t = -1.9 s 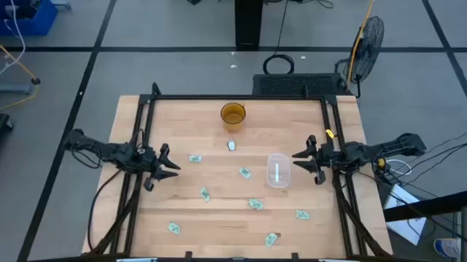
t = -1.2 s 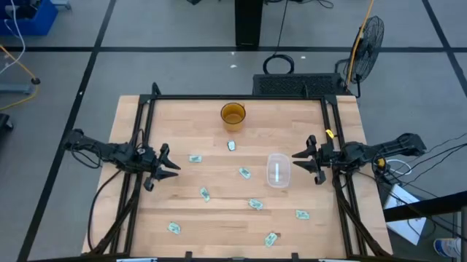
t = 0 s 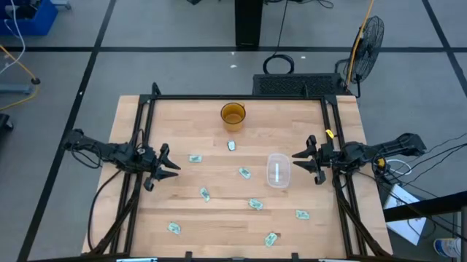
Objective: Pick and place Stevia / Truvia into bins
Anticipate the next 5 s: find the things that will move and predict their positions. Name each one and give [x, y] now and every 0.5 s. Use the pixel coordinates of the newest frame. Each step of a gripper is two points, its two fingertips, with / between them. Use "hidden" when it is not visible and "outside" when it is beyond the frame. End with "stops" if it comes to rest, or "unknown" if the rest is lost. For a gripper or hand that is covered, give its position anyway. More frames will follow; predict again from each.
robot's left gripper: [180, 170]/[178, 175] [180, 171]/[178, 176] [180, 171]/[177, 176] [181, 160]/[180, 166] [185, 154]/[185, 159] [190, 154]/[193, 159] [189, 161]/[192, 165] [192, 157]/[193, 159] [194, 159]/[194, 159] [193, 154]/[195, 160] [197, 155]/[198, 159]

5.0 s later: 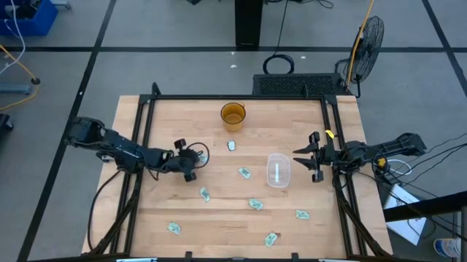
green sweetener packet: [201, 158] [217, 160] [245, 165] [267, 169] [272, 166] [269, 163] [267, 162] [267, 162] [267, 162] hidden hidden
robot's left gripper: [197, 155]/[198, 159] [208, 160]/[208, 160] [240, 161]/[240, 161] [269, 168]/[269, 168] [267, 164]/[267, 164] [262, 160]/[262, 160] [261, 158]/[261, 159] [261, 158]/[261, 159] [261, 154]/[261, 159] [259, 150]/[259, 157] [228, 134]/[229, 142]
robot's right gripper: [293, 159]/[293, 153] [292, 160]/[292, 154] [287, 164]/[287, 155] [282, 169]/[282, 159] [279, 167]/[279, 158] [273, 168]/[271, 158] [266, 167]/[264, 158] [265, 161]/[265, 159] [265, 161]/[265, 160] [279, 163]/[279, 163] [280, 162]/[280, 162]

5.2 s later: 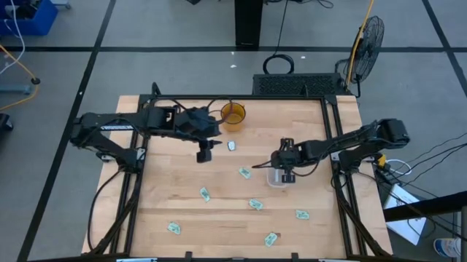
green and white sweetener packet: [231, 146] [231, 146] [231, 146] [234, 149] [238, 154] [244, 167] [245, 173] [247, 168] [251, 161] hidden hidden
robot's left gripper: [220, 134]/[221, 142] [216, 145]/[216, 152] [227, 148]/[229, 155] [231, 146]/[233, 152] [233, 151]/[233, 152] [242, 172]/[242, 173] [242, 175]/[242, 175] [242, 172]/[242, 172] [243, 163]/[242, 168] [238, 160]/[238, 166] [236, 164]/[236, 170]
robot's right gripper: [278, 162]/[278, 162] [276, 165]/[276, 161] [267, 166]/[267, 160] [262, 163]/[262, 157] [262, 163]/[261, 157] [252, 177]/[249, 167] [246, 179]/[243, 170] [244, 174]/[244, 172] [247, 163]/[247, 163] [272, 162]/[272, 162] [277, 171]/[277, 169]

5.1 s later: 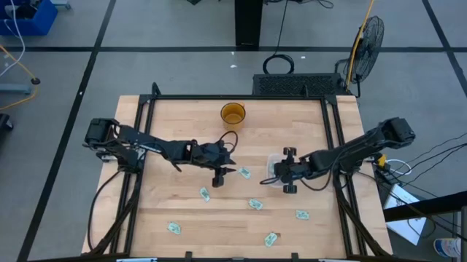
green sweetener packet: [302, 215] [302, 215] hidden hidden hidden hidden [275, 170] [275, 170] hidden hidden hidden
robot's left gripper: [235, 165]/[235, 171] [224, 171]/[224, 177] [224, 164]/[225, 170] [224, 163]/[225, 169] [224, 162]/[225, 168] [224, 162]/[225, 168] [224, 162]/[225, 168] [210, 173]/[211, 179] [199, 182]/[201, 188] [201, 184]/[202, 190] [202, 189]/[203, 194]
robot's right gripper: [277, 172]/[277, 169] [278, 181]/[277, 176] [298, 216]/[296, 210] [298, 216]/[297, 210] [293, 217]/[293, 216] [272, 171]/[272, 170] [273, 166]/[273, 165] [272, 167]/[272, 161] [259, 166]/[259, 159] stops

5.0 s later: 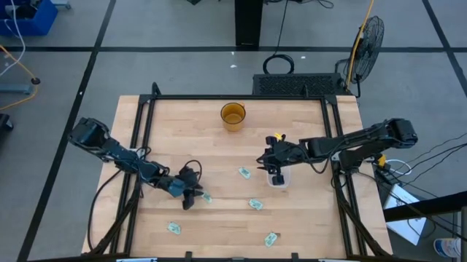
green sweetener packet: [207, 196] [207, 196] [212, 194] [224, 184] [232, 175] [235, 171] [236, 168] [237, 169] hidden hidden hidden
robot's left gripper: [202, 189]/[203, 194] [203, 189]/[204, 194] [207, 191]/[207, 191] [228, 179]/[228, 179] [231, 170]/[231, 170] [236, 168]/[236, 168] [236, 163]/[236, 163] [237, 163]/[237, 166] [234, 162]/[235, 170] stops
robot's right gripper: [257, 166]/[256, 160] [257, 166]/[256, 160] [257, 167]/[256, 160] [243, 177]/[242, 168] [238, 174]/[239, 167] [235, 176]/[235, 170] [235, 174]/[234, 170] [236, 173]/[236, 173] [255, 169]/[255, 169] [278, 163]/[278, 162] [276, 167]/[277, 165]

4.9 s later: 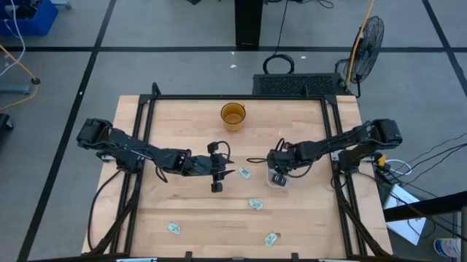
green sweetener packet: [244, 172] [244, 172] [244, 172] [245, 172] [246, 171] [249, 170] [275, 170] [275, 178] [275, 178] hidden [275, 178]
robot's left gripper: [234, 162]/[234, 170] [233, 160]/[234, 167] [231, 165]/[232, 172] [232, 168]/[232, 175] [231, 168]/[232, 175] [230, 168]/[231, 175] [230, 168]/[230, 175] [230, 168]/[231, 175] [230, 169]/[230, 176] [224, 185]/[223, 193] [224, 184]/[223, 191]
robot's right gripper: [276, 167]/[276, 166] [271, 166]/[272, 161] [250, 168]/[250, 163] [243, 169]/[244, 164] [244, 169]/[244, 165] [246, 167]/[246, 166] [278, 166]/[278, 166] [277, 178]/[277, 176] [266, 174]/[266, 168] [253, 201]/[251, 195] [252, 204]/[251, 198]

